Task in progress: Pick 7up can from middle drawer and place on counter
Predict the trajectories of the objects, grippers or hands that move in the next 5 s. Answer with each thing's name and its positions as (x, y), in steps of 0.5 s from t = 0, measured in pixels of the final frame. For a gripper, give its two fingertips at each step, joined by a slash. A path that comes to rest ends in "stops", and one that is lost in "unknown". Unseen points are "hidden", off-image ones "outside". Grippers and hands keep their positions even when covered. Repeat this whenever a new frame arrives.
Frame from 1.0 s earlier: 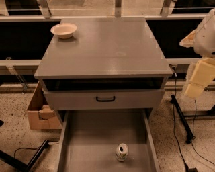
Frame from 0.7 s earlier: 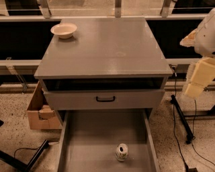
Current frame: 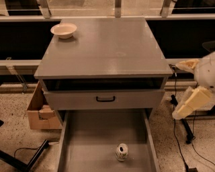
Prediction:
white gripper with yellow fingers: (174, 116)/(176, 65) (156, 125)/(164, 78) (140, 129)/(153, 85) (140, 131)/(152, 87) (138, 135)/(149, 93) (136, 149)/(143, 109) (133, 159)/(138, 120) (129, 164)/(134, 126) (124, 169)/(129, 133) (117, 168)/(122, 136) (116, 160)/(120, 137)

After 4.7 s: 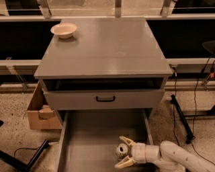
7up can: (122, 153) (123, 148) (132, 137) (145, 117) (159, 87) (165, 62) (156, 50) (146, 37) (139, 39) (135, 45) (135, 45)
white gripper with yellow fingers: (116, 167)/(120, 137) (116, 157)/(120, 137) (124, 140)/(127, 126) (137, 117)/(139, 106) (151, 84)/(153, 75) (157, 56)/(160, 48) (146, 43)/(152, 36) (136, 30)/(143, 24) (130, 32)/(138, 27) (127, 38)/(136, 33) (126, 38)/(135, 33)

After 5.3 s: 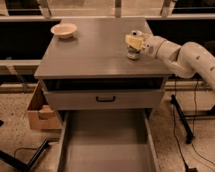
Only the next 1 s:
white gripper with yellow fingers: (126, 38)/(135, 33) (124, 39)/(141, 30) (123, 40)/(153, 25)

